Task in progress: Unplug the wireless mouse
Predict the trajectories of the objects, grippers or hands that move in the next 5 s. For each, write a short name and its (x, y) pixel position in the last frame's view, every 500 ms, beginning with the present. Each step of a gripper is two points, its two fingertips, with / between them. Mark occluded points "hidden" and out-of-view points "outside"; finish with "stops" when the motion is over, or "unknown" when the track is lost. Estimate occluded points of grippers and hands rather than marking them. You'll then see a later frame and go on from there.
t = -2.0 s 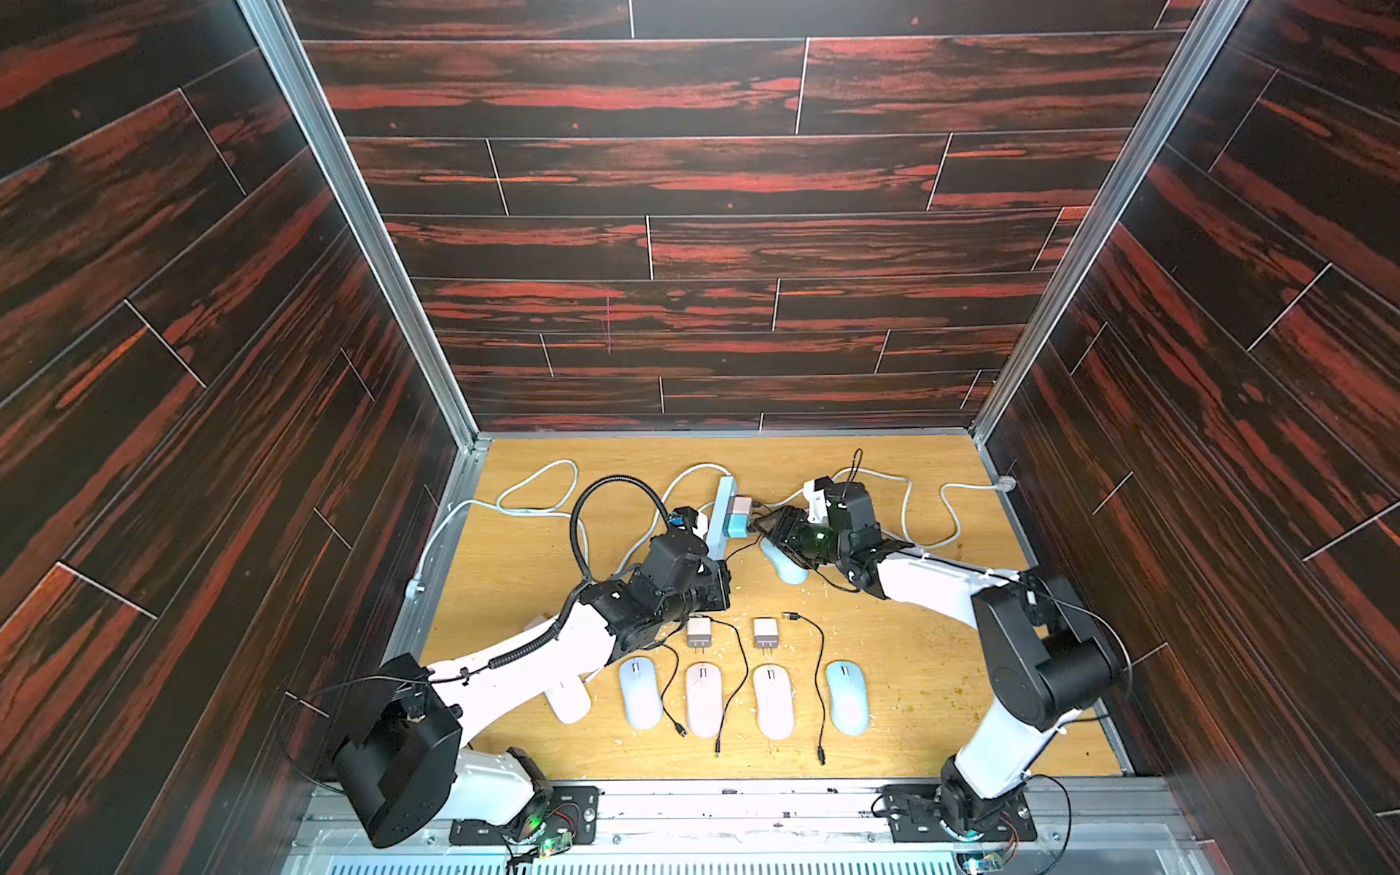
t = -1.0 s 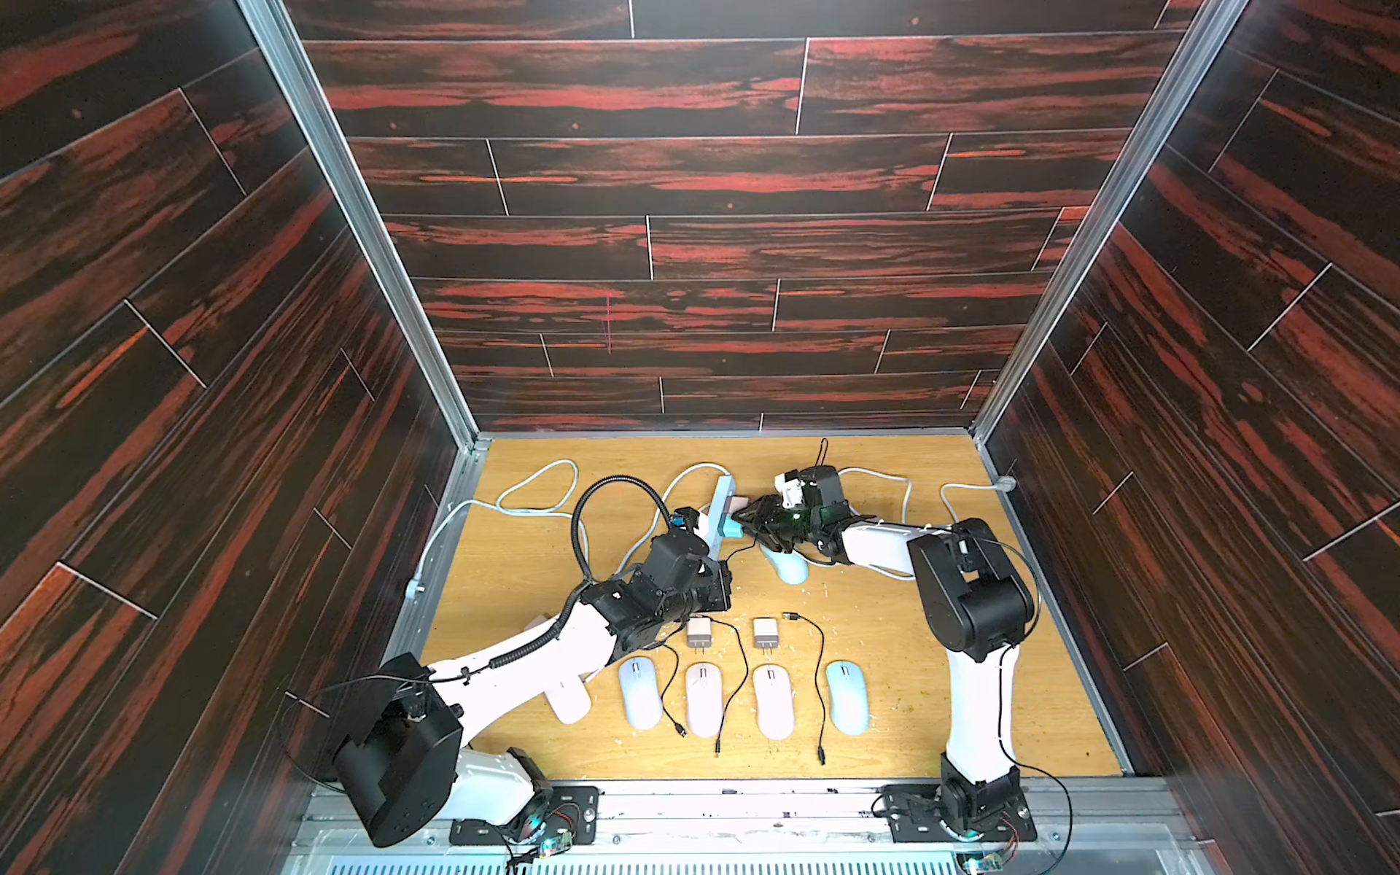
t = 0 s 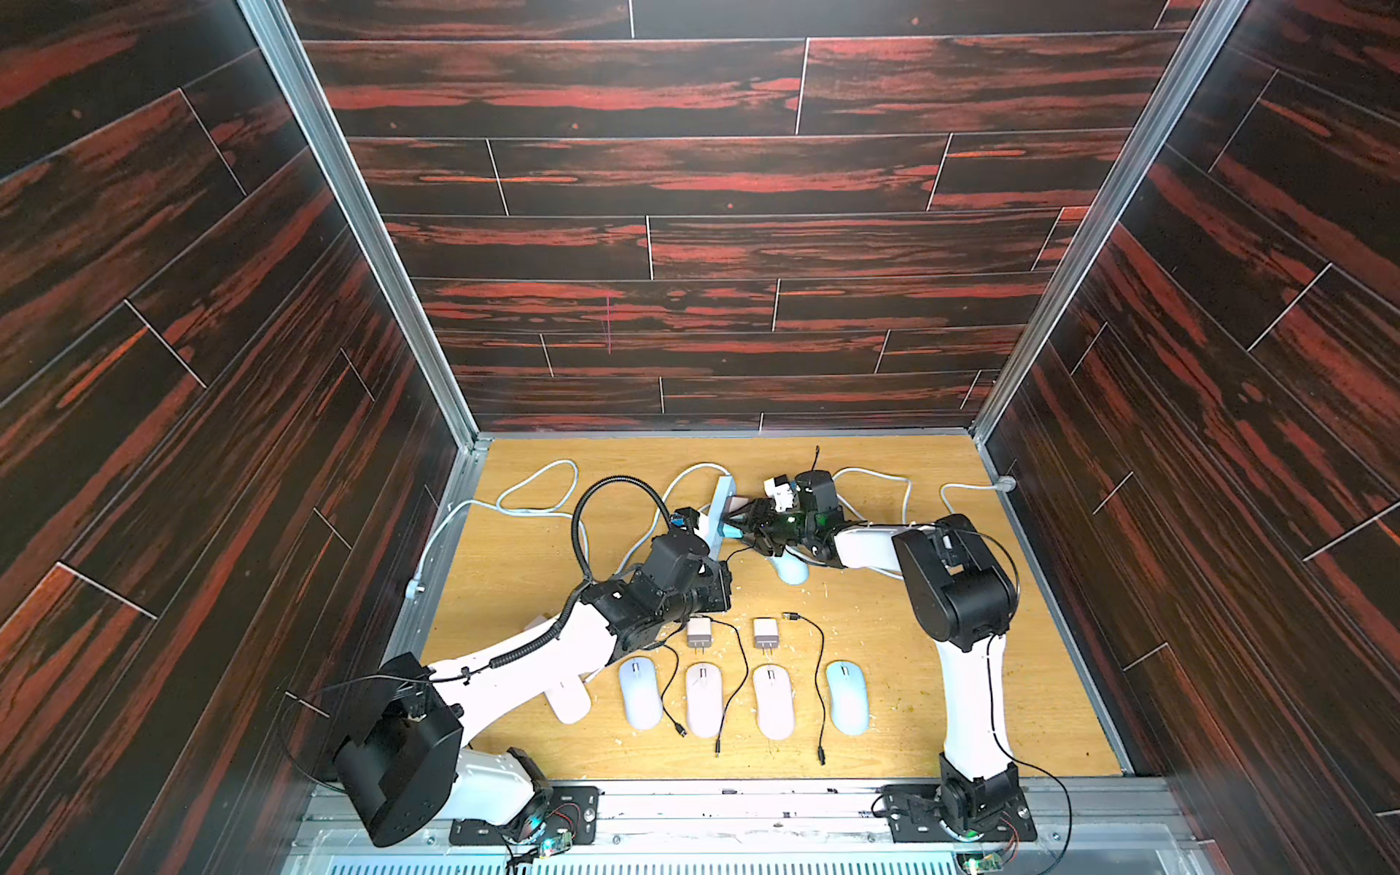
teal USB charger: (735, 525) (734, 524) (733, 523) (736, 524) (737, 525) (741, 527) (747, 529) (752, 531) (759, 530) (768, 524) (786, 497)
black USB cable: (720, 571) (723, 578) (726, 585) (729, 588) (731, 588) (734, 590) (739, 592) (743, 594) (749, 596) (761, 594) (793, 570)
pink USB charger: (739, 505) (737, 504) (735, 503) (739, 505) (742, 505) (743, 507) (751, 509) (756, 511) (735, 501) (707, 489) (711, 491)
short black charging cable: (761, 521) (760, 520) (759, 519) (760, 520) (761, 521) (763, 521) (771, 521) (776, 521) (758, 513) (734, 504) (734, 508)
robot's left gripper: (729, 577)/(730, 577) (729, 577)/(730, 577) (685, 573)/(718, 572) (693, 559)/(721, 556) (696, 565)/(726, 563) (711, 563)/(724, 562) (720, 567)/(732, 565) (724, 567)/(736, 565) (725, 569)/(737, 567) (688, 550)/(700, 545) (682, 552)/(712, 542)
robot's right gripper: (724, 518)/(734, 533) (723, 523)/(729, 531) (723, 523)/(729, 530) (729, 523)/(735, 530) (733, 525)/(738, 532) (734, 526)/(739, 533) (743, 529)/(749, 536) (748, 530)/(753, 537) (751, 532)/(756, 539) (761, 528)/(767, 535) (780, 497)/(787, 500)

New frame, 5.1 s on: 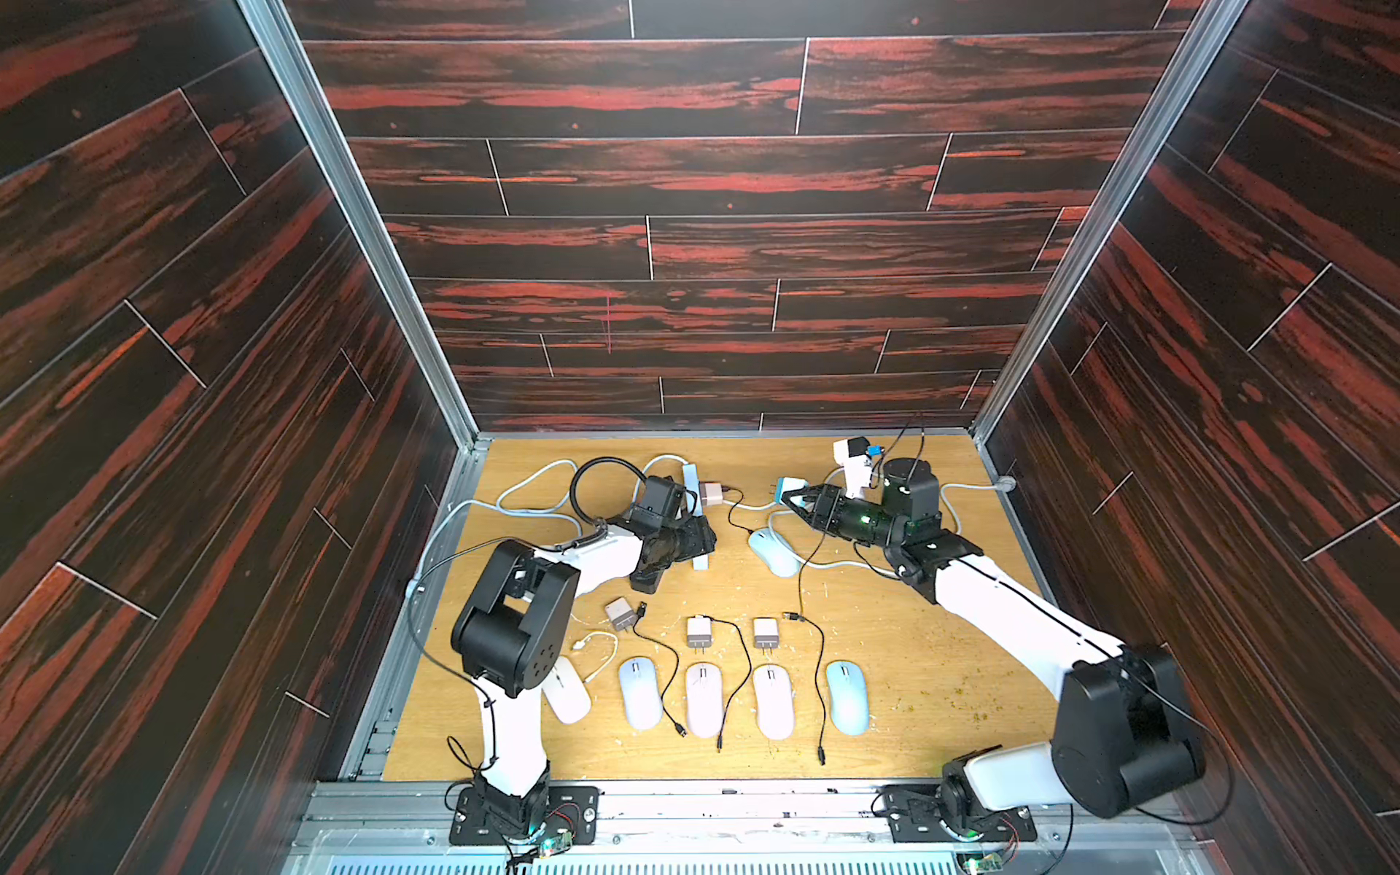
teal USB charger: (790, 490) (816, 490) (820, 497) (803, 522) (790, 542) (788, 542) (785, 542) stops
black USB cable: (801, 564) (831, 569) (853, 567) (842, 588) (833, 606) (833, 606) (830, 598) (827, 605) stops
robot's left gripper: (683, 548)/(714, 538) (710, 511)/(743, 507) (723, 501)/(765, 537) (755, 506)/(780, 563) (780, 517)/(797, 565) (780, 524)/(791, 554) (779, 524)/(789, 553) (775, 534)/(783, 563) stops
robot's right gripper: (784, 496)/(791, 499) (808, 499)/(817, 500) (812, 504)/(821, 502) (792, 534)/(801, 531) (776, 547)/(785, 544) (777, 548)/(785, 545) (776, 547)/(798, 538) (792, 553)/(811, 541) (795, 553)/(810, 547) (791, 557)/(802, 554) (793, 557)/(797, 556)

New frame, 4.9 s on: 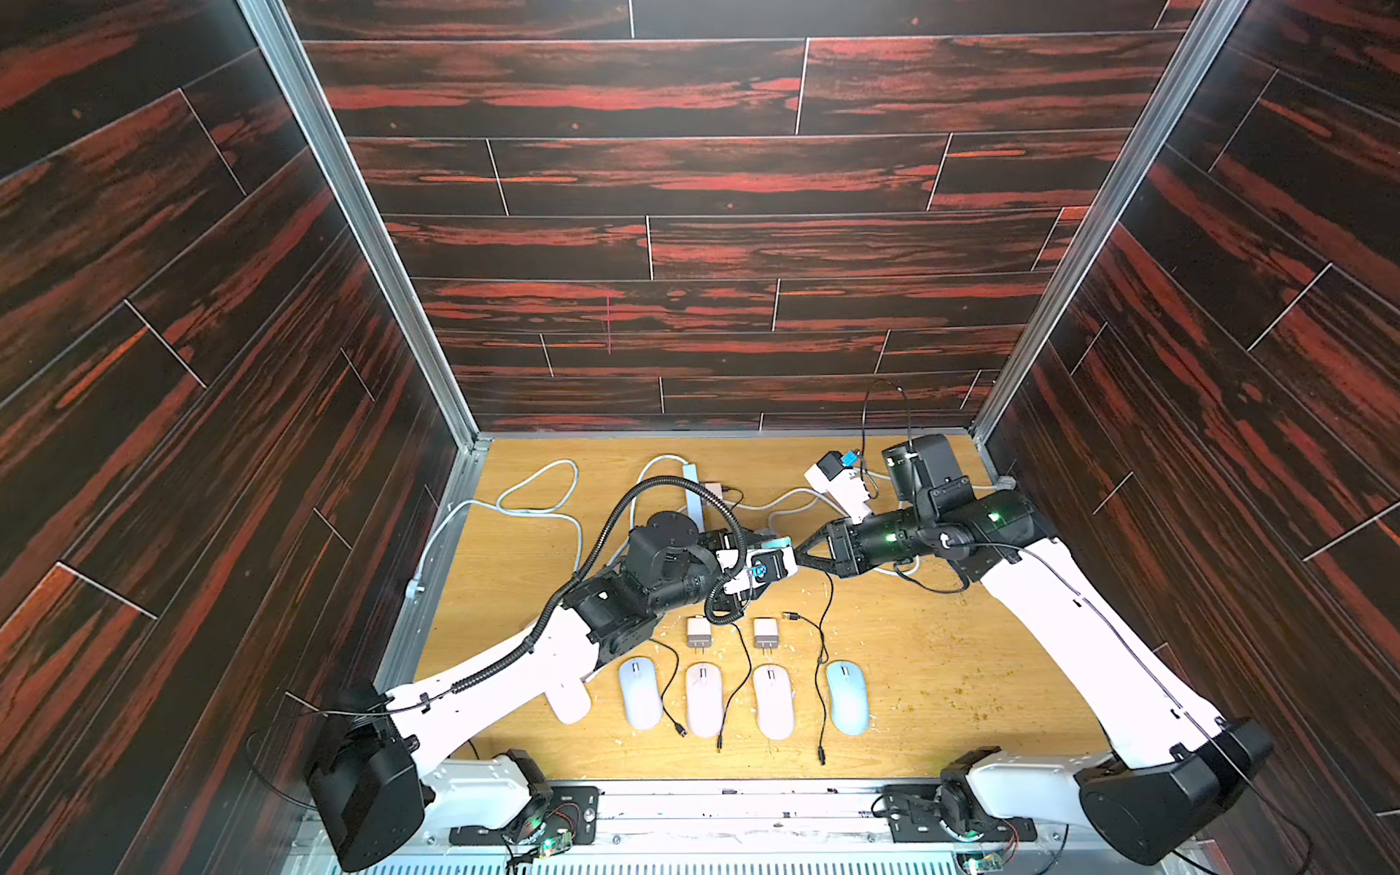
teal USB charger: (779, 551) (777, 551) (754, 536) (732, 518) (720, 512) (717, 518) (722, 527) (744, 546) (778, 562) (793, 570) (798, 577)
black USB cable: (825, 612) (844, 606) (893, 623) (894, 672) (881, 692) stops
robot's left gripper: (775, 541)/(782, 570) (774, 541)/(781, 570) (752, 526)/(766, 551) (716, 499)/(740, 510) (705, 508)/(731, 515) (702, 516)/(727, 523) (709, 529)/(733, 535) (737, 543)/(759, 554) (780, 557)/(795, 578) (796, 563)/(807, 587) (798, 571)/(808, 596)
robot's right gripper: (793, 557)/(797, 556) (821, 542)/(825, 541) (865, 555)/(872, 555) (891, 629)/(899, 631) (880, 614)/(887, 615) (885, 601)/(892, 602) (864, 601)/(886, 604) (856, 574)/(882, 579) (817, 560)/(840, 564) (798, 572)/(815, 578) (791, 576)/(800, 580)

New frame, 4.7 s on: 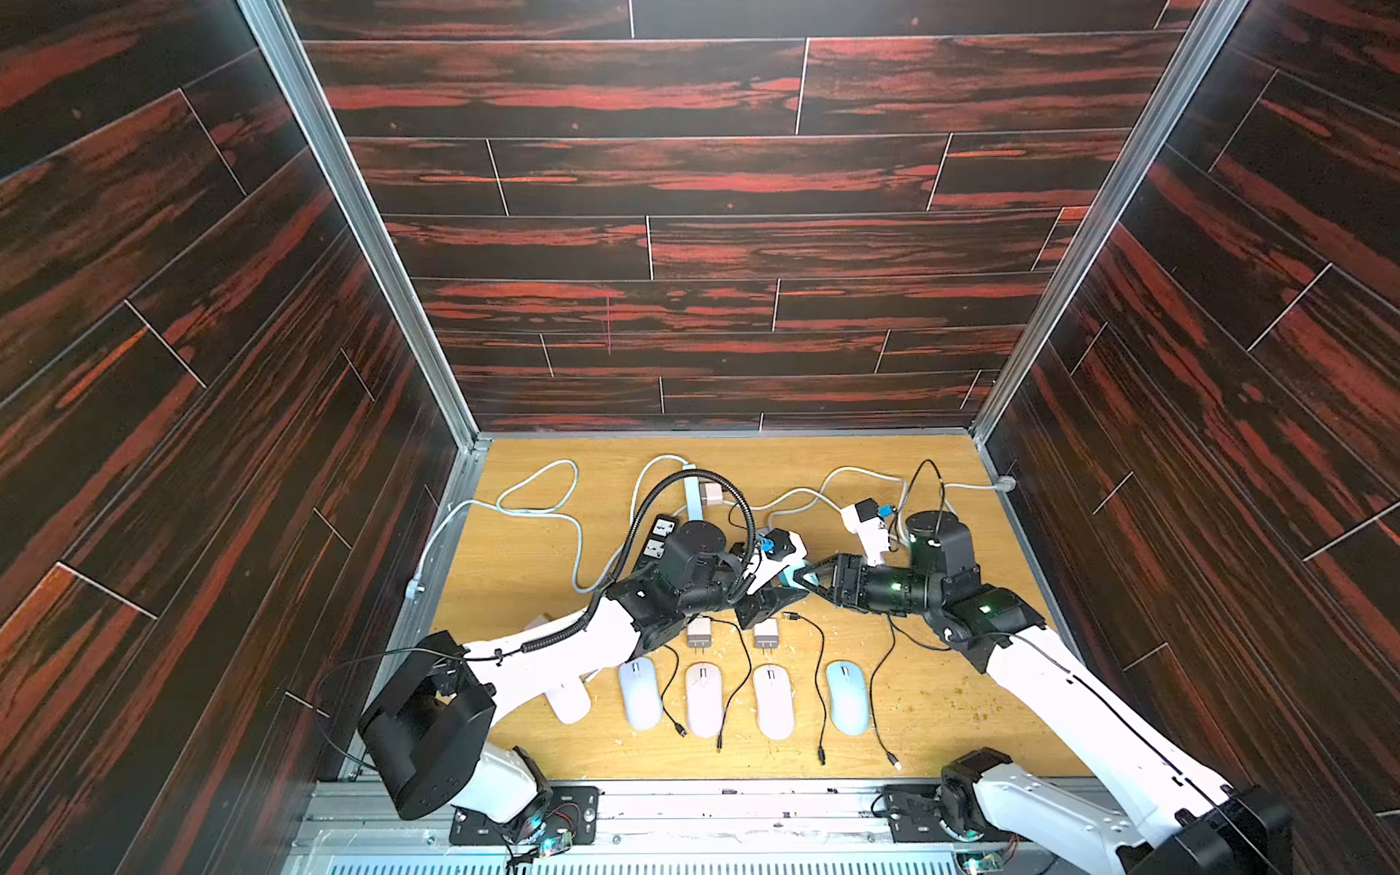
teal USB charger: (796, 575) (800, 579) (828, 594) (843, 628) stops
robot's left gripper: (797, 568)/(807, 593) (798, 569)/(808, 594) (740, 530)/(788, 562) (660, 528)/(714, 527) (658, 541)/(712, 542) (666, 544)/(720, 546) (670, 546)/(717, 545) (668, 542)/(705, 536) (654, 549)/(692, 540) (650, 552)/(688, 543) (645, 556)/(683, 547)
robot's right gripper: (794, 576)/(807, 581) (792, 575)/(799, 578) (825, 588)/(837, 591) (840, 623)/(850, 629) (835, 624)/(845, 630) (832, 628)/(855, 643) (836, 589)/(867, 599) (800, 548)/(827, 552) (777, 573)/(810, 572) (768, 566)/(802, 564) (759, 555)/(792, 544)

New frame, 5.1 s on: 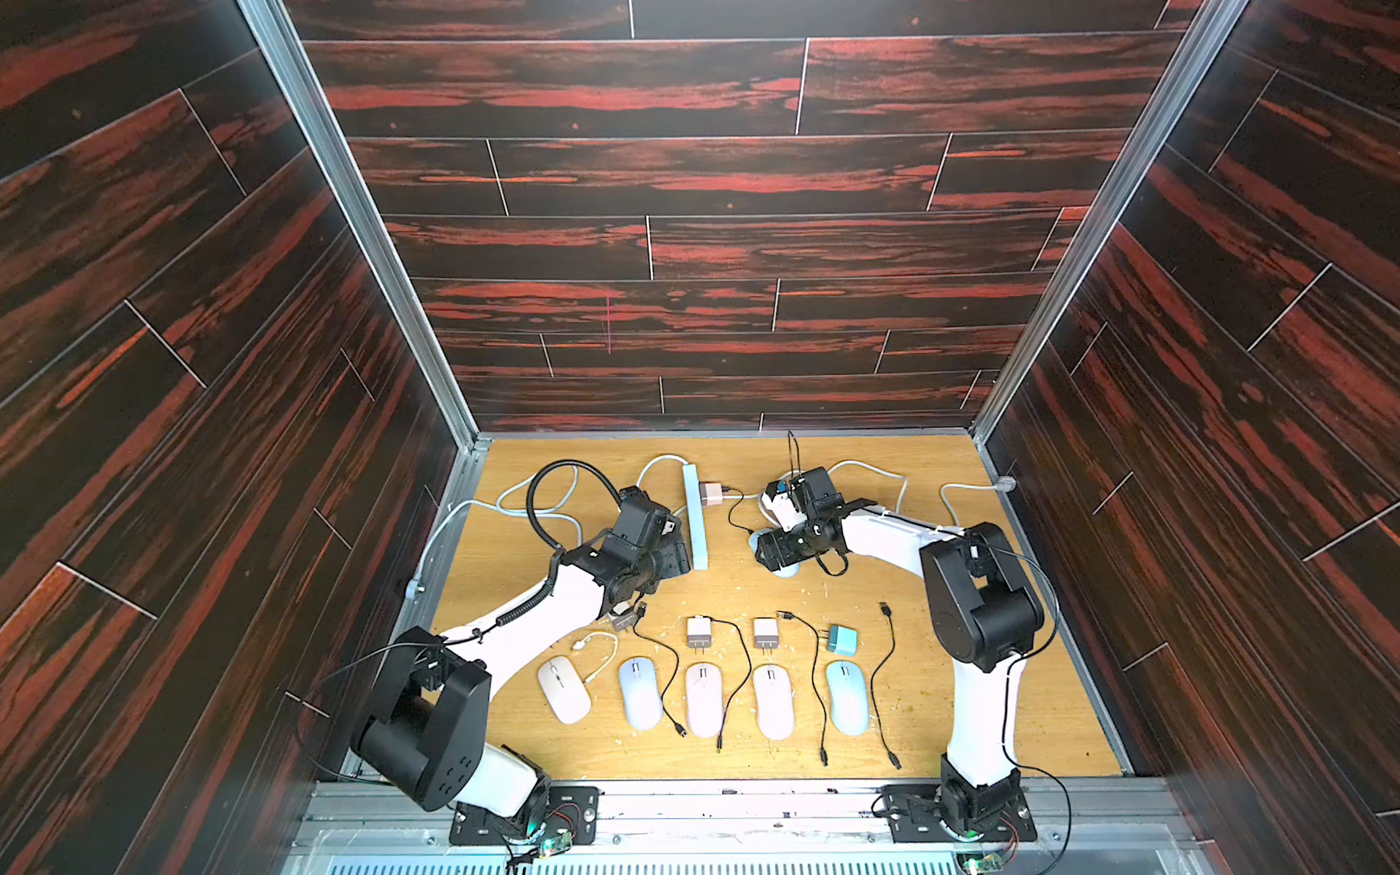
light blue wireless mouse: (772, 553) (770, 553) (772, 552) (771, 561) (770, 565) (771, 567) (776, 573) (785, 583) (788, 587) (794, 596) (805, 616)
short black charging cable: (735, 510) (735, 510) (737, 510) (742, 516) (742, 519) (742, 521) (745, 527) stops
robot's left gripper: (644, 558)/(682, 549) (643, 560)/(680, 550) (661, 549)/(696, 534) (708, 539)/(731, 516) (735, 535)/(748, 522) (745, 528)/(745, 527) (753, 533)/(754, 532) (761, 542)/(762, 542) (766, 546)/(766, 545) (770, 547)/(770, 546) (760, 534)/(760, 534)
robot's right gripper: (758, 557)/(790, 545) (761, 564)/(785, 550) (763, 567)/(785, 557) (763, 578)/(784, 570) (760, 575)/(782, 567) (760, 577)/(782, 569) (767, 586)/(789, 578) (774, 597)/(798, 589) (776, 602)/(801, 595) (777, 605)/(802, 600) (778, 637)/(804, 630)

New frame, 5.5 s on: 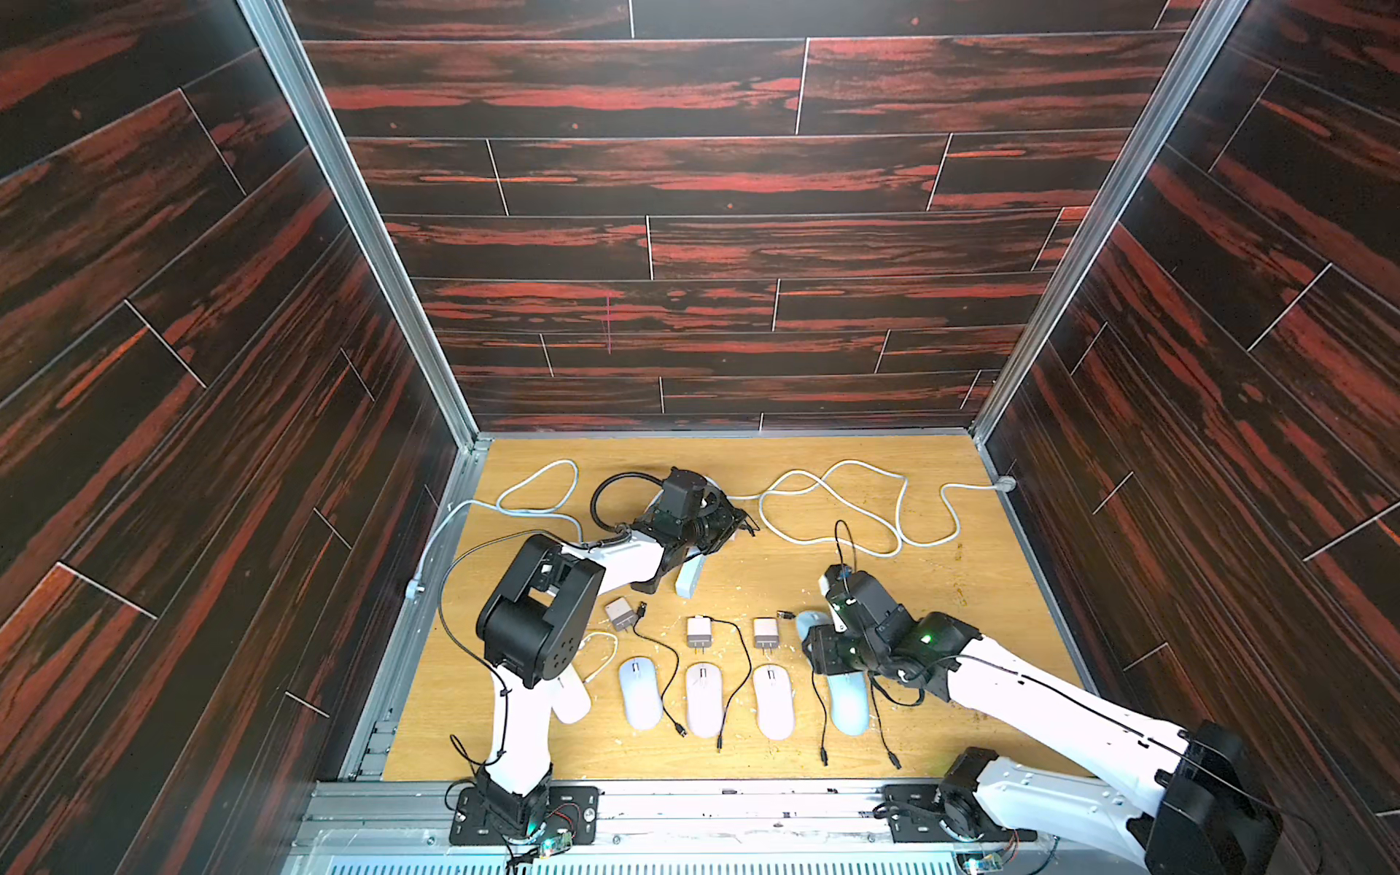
light blue wireless mouse: (816, 637) (876, 682) (905, 700) stops
short black charging cable: (746, 523) (746, 527) (746, 528) (746, 532) (744, 542) stops
robot's left gripper: (743, 514)/(744, 514) (741, 520)/(742, 519) (741, 521)/(742, 520) (740, 526)/(741, 525) (739, 554)/(740, 554) (714, 558)/(730, 552) (669, 543)/(708, 537) (642, 550)/(686, 549) (651, 545)/(694, 546) (678, 536)/(711, 539) (694, 550)/(712, 551)
robot's right gripper: (805, 648)/(836, 644) (874, 684)/(909, 696) (893, 690)/(926, 709) (888, 682)/(932, 711) (827, 577)/(865, 591) (796, 523)/(824, 539) (775, 508)/(797, 526) (764, 511)/(784, 529) (762, 515)/(779, 534) stops

